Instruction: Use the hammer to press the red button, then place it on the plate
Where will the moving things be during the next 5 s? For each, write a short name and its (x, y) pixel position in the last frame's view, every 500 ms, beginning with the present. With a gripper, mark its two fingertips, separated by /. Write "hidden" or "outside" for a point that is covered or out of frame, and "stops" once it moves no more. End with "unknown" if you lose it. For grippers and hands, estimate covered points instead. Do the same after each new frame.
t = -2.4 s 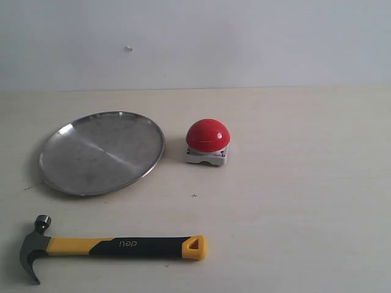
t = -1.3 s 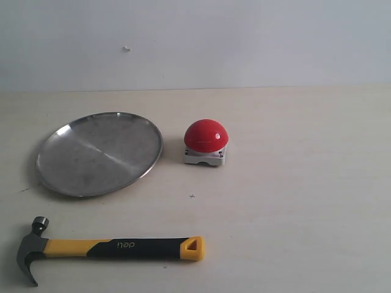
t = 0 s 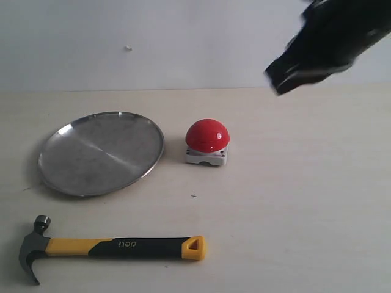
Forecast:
yellow and black claw hammer: (110, 248) (110, 248) (110, 248) (110, 248) (110, 248) (109, 247) (104, 233) (91, 134) (100, 39) (143, 6) (191, 60)
round metal plate: (101, 153) (101, 153) (101, 153) (101, 153) (101, 153) (101, 153) (103, 151) (116, 137) (121, 132) stops
robot's right gripper: (260, 101)/(260, 101) (124, 245)/(124, 244) (61, 254)/(72, 214) (78, 270)/(87, 224) (77, 276)/(86, 231) (77, 275)/(85, 237) (78, 243)/(87, 224) (68, 122)/(83, 105) (70, 45)/(91, 29) outside (126, 9)/(155, 3)

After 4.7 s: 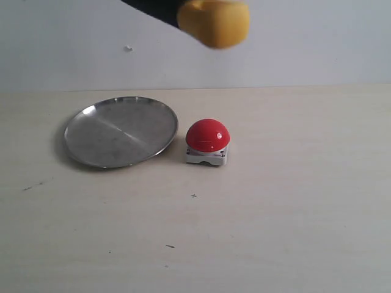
yellow and black claw hammer: (165, 9) (208, 95) (238, 131) (199, 164) (208, 131) (214, 110) (215, 107) (211, 99) (204, 102) (208, 99) (215, 95)
robot's left gripper: outside outside outside outside outside outside outside outside outside (19, 107)/(19, 107) (139, 142)/(153, 138)
robot's right gripper: outside (160, 31)/(187, 28) (193, 76)/(217, 69) (137, 135)/(155, 116) (135, 141)/(147, 118) (212, 73)/(234, 64) (180, 72)/(202, 58) (175, 60)/(197, 46) (166, 67)/(187, 56) (170, 65)/(192, 54) (177, 36)/(200, 29)

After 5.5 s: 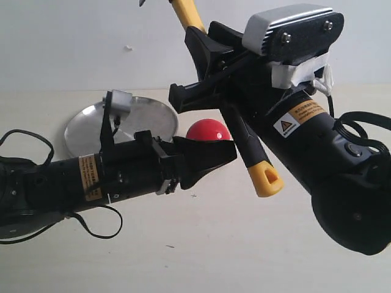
yellow and black claw hammer: (222, 90) (230, 89) (227, 92) (224, 91) (221, 91) (207, 89) (178, 85) (159, 88) (134, 83) (133, 94) (138, 109)
robot's left gripper: (218, 151)/(239, 149) (223, 140)/(241, 132) (245, 140)/(269, 129) (248, 134)/(271, 124) (256, 127)/(268, 123) (254, 126)/(267, 124) (241, 131)/(253, 129) (225, 138)/(236, 138) (175, 137)/(189, 141) (135, 137)/(149, 143) (125, 139)/(139, 145)
robot's right gripper: (186, 34)/(209, 29) (198, 34)/(220, 30) (195, 39)/(217, 35) (193, 41)/(214, 39) (189, 40)/(211, 36) (188, 36)/(210, 32) (179, 29)/(221, 21) (188, 25)/(231, 15) outside outside outside

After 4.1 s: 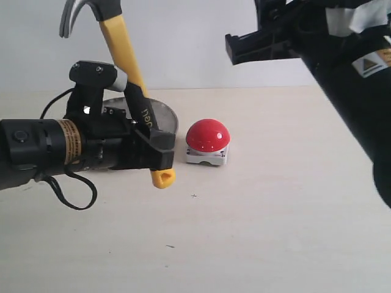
yellow and black claw hammer: (129, 82) (134, 97) (139, 112) (144, 118) (154, 128) (162, 140) (160, 143) (159, 142) (161, 136) (148, 123) (128, 77)
robot's left gripper: (163, 136)/(177, 140) (131, 139)/(146, 145) (125, 138)/(138, 145) (130, 140)/(143, 147) (144, 153)/(157, 160) (148, 159)/(161, 167) (145, 164)/(157, 171) (147, 165)/(158, 171) (149, 164)/(160, 170) (138, 142)/(150, 148) (105, 102)/(119, 106)
robot's right gripper: outside outside outside outside (345, 82)/(345, 82) (386, 153)/(387, 153) stops

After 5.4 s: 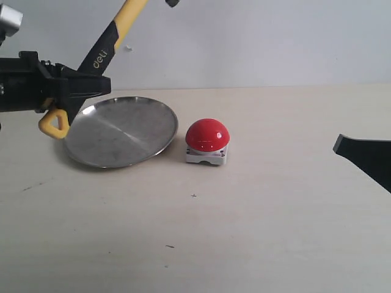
yellow and black claw hammer: (107, 49) (122, 73) (104, 89) (110, 99) (114, 105) (115, 112) (109, 113) (108, 116) (107, 118) (106, 119) (109, 126)
robot's left gripper: (104, 85)/(111, 85) (122, 103)/(127, 98) (104, 114)/(110, 108) (108, 124)/(115, 118) (113, 128)/(120, 123) (113, 135)/(119, 129) (109, 138)/(115, 132) (106, 140)/(113, 135) (107, 140)/(114, 135) (104, 142)/(112, 138) (102, 143)/(114, 136)

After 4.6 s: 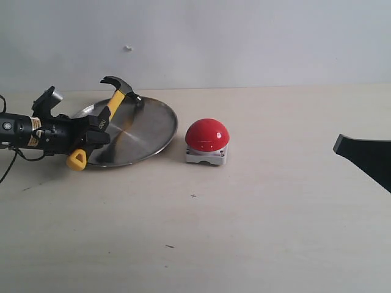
yellow and black claw hammer: (106, 119) (109, 127) (111, 131) stops
robot's left gripper: (104, 142)/(112, 138) (102, 143)/(114, 135) (100, 142)/(119, 127) (93, 114)/(93, 114) (47, 76)/(48, 76) outside outside outside stops

